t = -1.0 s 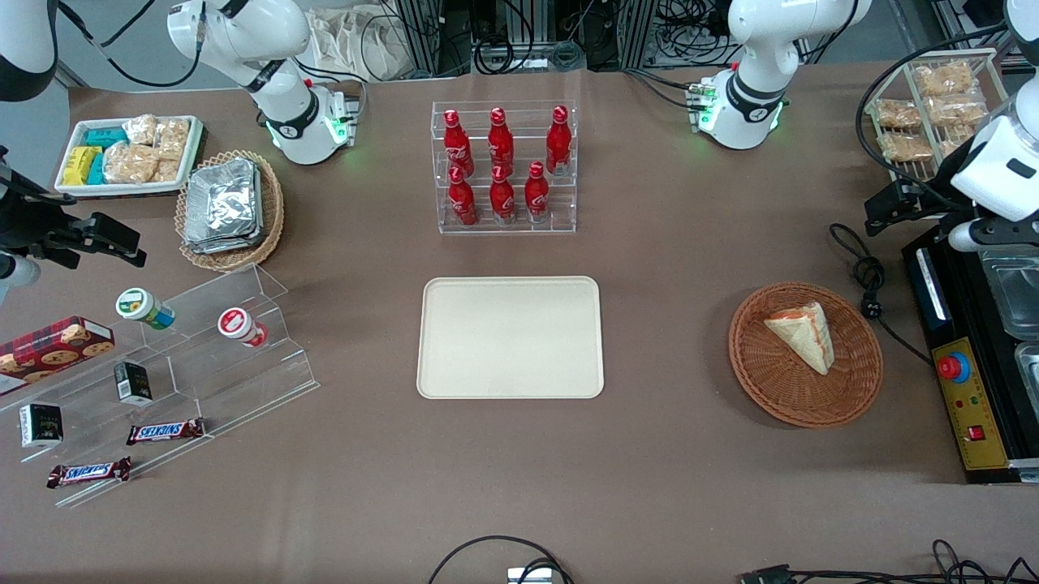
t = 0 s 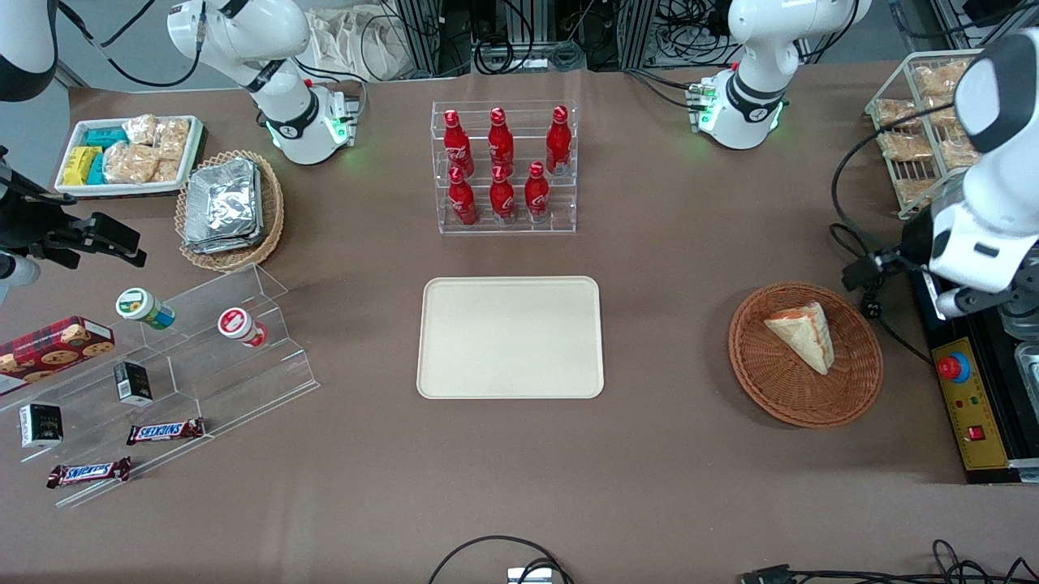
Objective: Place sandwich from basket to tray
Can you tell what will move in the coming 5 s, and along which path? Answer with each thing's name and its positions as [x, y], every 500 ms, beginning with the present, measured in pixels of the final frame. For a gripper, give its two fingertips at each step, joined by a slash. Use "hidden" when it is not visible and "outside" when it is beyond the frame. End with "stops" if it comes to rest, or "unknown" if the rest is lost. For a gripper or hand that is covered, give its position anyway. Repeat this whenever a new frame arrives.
triangular wrapped sandwich: [804, 334] [804, 334] [804, 334] [804, 334] [785, 332] [741, 327] [697, 322] [618, 331] [582, 342] stops
gripper: [848, 285]/[901, 265] [809, 330]/[847, 302] [796, 330]/[830, 302] [790, 334]/[821, 307] [798, 327]/[812, 315] [839, 307]/[849, 300] [763, 303]/[773, 302] [615, 297]/[623, 297] [575, 315]/[582, 315] [584, 326]/[591, 326] [579, 324]/[589, 325]

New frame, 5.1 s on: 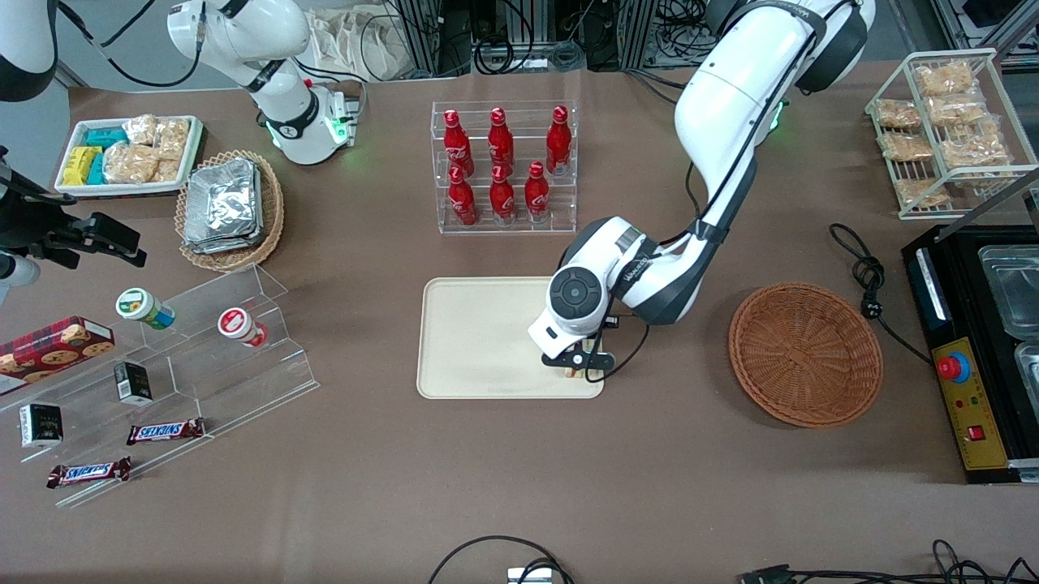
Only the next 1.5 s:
gripper: [580, 325]/[589, 325] [566, 328]/[604, 329] [617, 334]/[669, 335] [780, 302]/[839, 299]

